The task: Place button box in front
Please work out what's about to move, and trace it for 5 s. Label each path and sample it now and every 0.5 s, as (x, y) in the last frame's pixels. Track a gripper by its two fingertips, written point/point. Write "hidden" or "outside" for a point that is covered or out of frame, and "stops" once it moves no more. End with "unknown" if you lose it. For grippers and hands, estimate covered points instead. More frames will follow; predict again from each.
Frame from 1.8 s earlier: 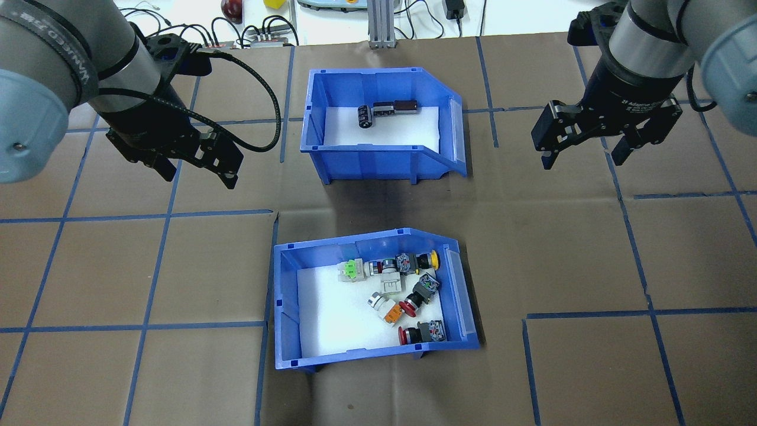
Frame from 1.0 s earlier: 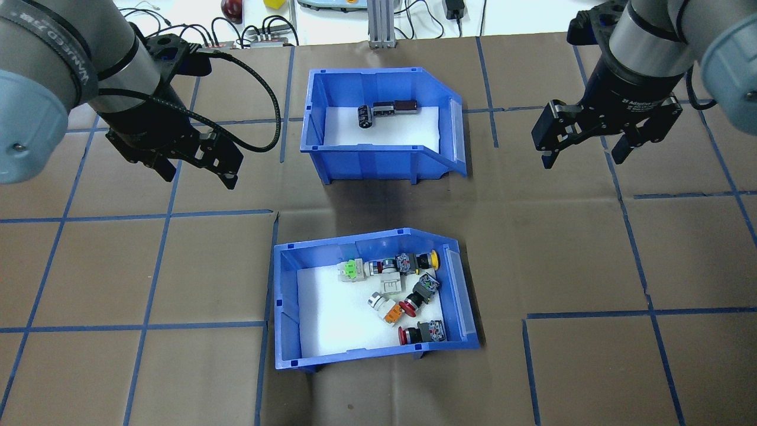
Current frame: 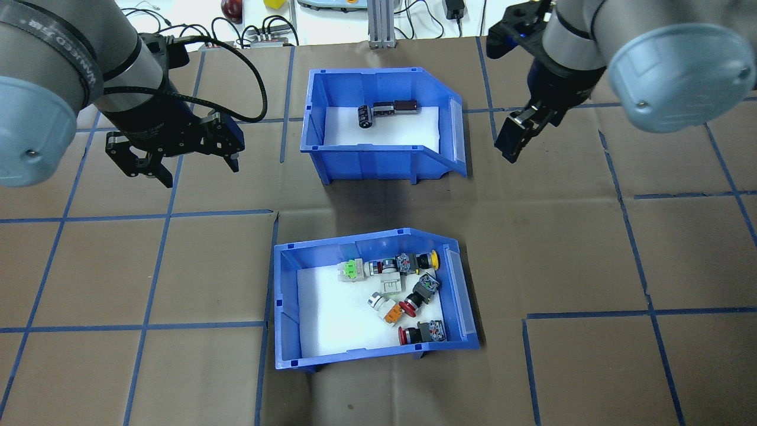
blue bin with push buttons: (373, 298) (373, 298) (373, 298) (373, 298) (373, 298) (373, 298) (373, 298) (372, 297) (366, 260) (367, 183) (387, 116)
blue bin with black capacitors: (382, 125) (382, 125) (382, 125) (382, 125) (382, 125) (382, 125) (402, 105) (450, 80) (544, 71) (601, 100) (613, 142)
robot's left gripper: (174, 183)/(234, 168) (195, 225)/(246, 186) (251, 326)/(273, 266) (312, 395)/(314, 332) (342, 403)/(340, 343) (355, 393)/(354, 337) (365, 361)/(365, 355) (366, 357)/(366, 356) (354, 329)/(354, 329) (348, 230)/(348, 230) (380, 154)/(380, 154)
robot's right gripper: (506, 158)/(546, 124) (441, 156)/(460, 112) (383, 154)/(389, 110) (366, 166)/(367, 127) (364, 169)/(364, 146) (366, 159)/(366, 156) (367, 148)/(367, 145) (437, 107)/(437, 105) (545, 97)/(545, 94) (601, 138)/(601, 135) (609, 186)/(608, 182)

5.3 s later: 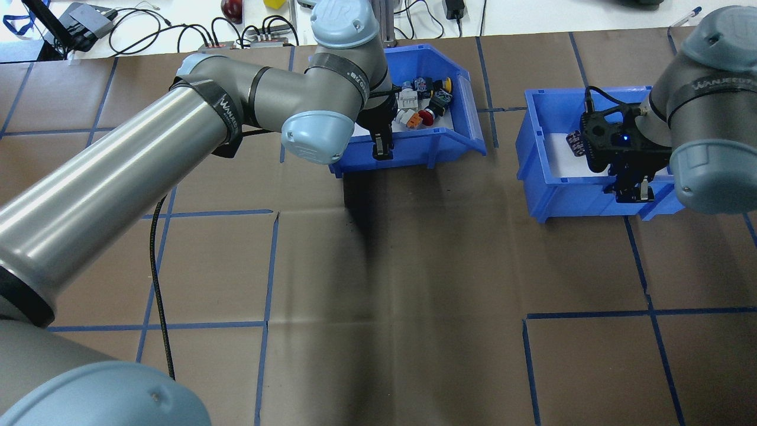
blue bin with push buttons: (396, 110) (402, 116) (403, 123) stops
blue bin with black capacitors: (613, 153) (614, 160) (615, 165) (614, 180) (607, 212) (571, 226) (518, 237) (460, 249) (435, 252) (431, 253) (431, 257)
robot's left gripper: (390, 148)/(390, 148) (398, 155)/(398, 150) (398, 170)/(398, 135) (395, 161)/(396, 123) (311, 175)/(343, 135) (185, 171)/(251, 155) (166, 186)/(228, 191) (159, 184)/(220, 190) (151, 185)/(212, 189) (152, 175)/(213, 178) (152, 175)/(213, 178)
robot's right gripper: (610, 194)/(609, 190) (610, 201)/(609, 198) (611, 205)/(610, 201) (611, 223)/(610, 220) (606, 261)/(605, 258) (573, 274)/(573, 270) (494, 297)/(493, 292) (436, 306)/(435, 301) (417, 306)/(417, 301) (416, 326)/(413, 280) (419, 321)/(418, 268)

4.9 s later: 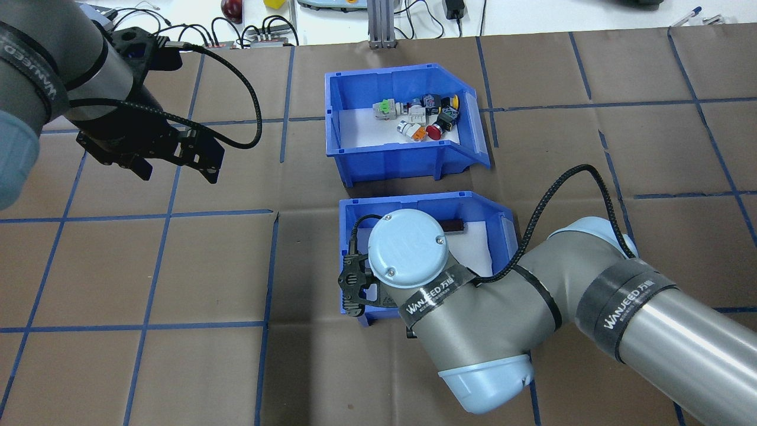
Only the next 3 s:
robot's right gripper: (417, 325)/(415, 273) (445, 302)/(448, 247) (493, 237)/(514, 186) (520, 163)/(564, 128) (528, 134)/(587, 122) (539, 135)/(603, 133) (537, 137)/(601, 137)

